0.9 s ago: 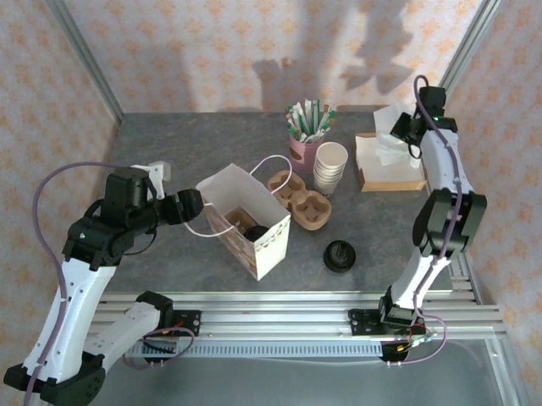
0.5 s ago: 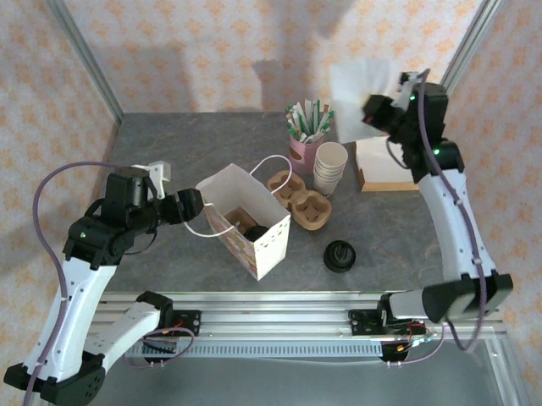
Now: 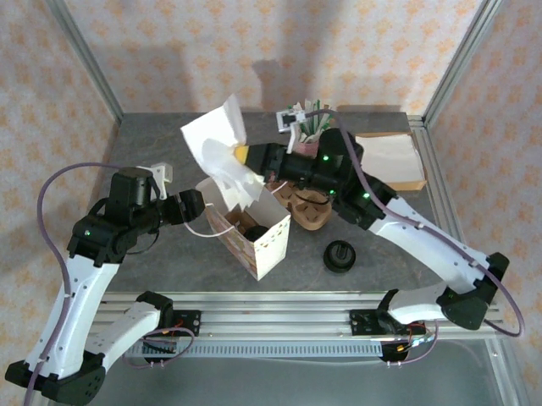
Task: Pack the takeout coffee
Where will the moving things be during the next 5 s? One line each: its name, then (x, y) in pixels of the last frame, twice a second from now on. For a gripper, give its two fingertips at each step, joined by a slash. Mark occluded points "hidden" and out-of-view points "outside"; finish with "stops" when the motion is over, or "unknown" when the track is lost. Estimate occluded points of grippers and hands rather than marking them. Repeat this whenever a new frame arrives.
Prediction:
white paper napkin: (222, 153) (209, 172) (222, 182) (230, 193) (235, 205) (238, 209) (238, 214) (239, 215) (243, 219) (250, 219) (250, 218)
robot's right gripper: (239, 151)/(239, 151) (224, 170)/(224, 170) (236, 181)/(236, 181) (241, 188)/(241, 188) (237, 195)/(237, 195) (234, 202)/(241, 198) (230, 183)/(245, 176) (228, 177)/(239, 173) (235, 188)/(235, 188) (232, 201)/(233, 201) (222, 182)/(240, 175)

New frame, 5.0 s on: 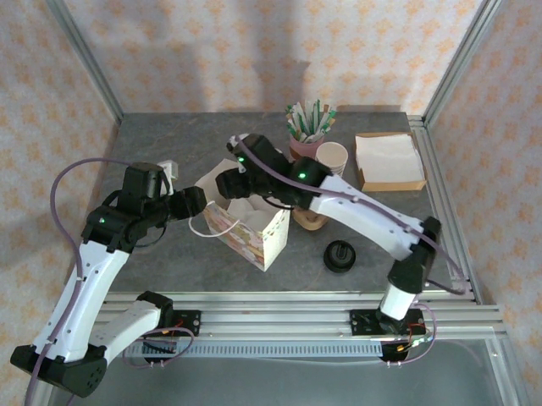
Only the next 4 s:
white paper napkin: (250, 218) (244, 210) (244, 198) stops
robot's left gripper: (182, 202)/(202, 197) (185, 195)/(204, 190) (191, 177)/(209, 173) (140, 168)/(178, 165) (98, 184)/(134, 164) (112, 218)/(140, 196) (139, 205)/(169, 194) (156, 195)/(186, 189) (158, 193)/(188, 188)
robot's right gripper: (222, 182)/(240, 176) (260, 172)/(284, 165) (288, 176)/(312, 171) (318, 168)/(348, 163) (357, 160)/(396, 164) (393, 181)/(423, 196) (375, 188)/(404, 198) (373, 185)/(401, 195) (372, 184)/(400, 193)

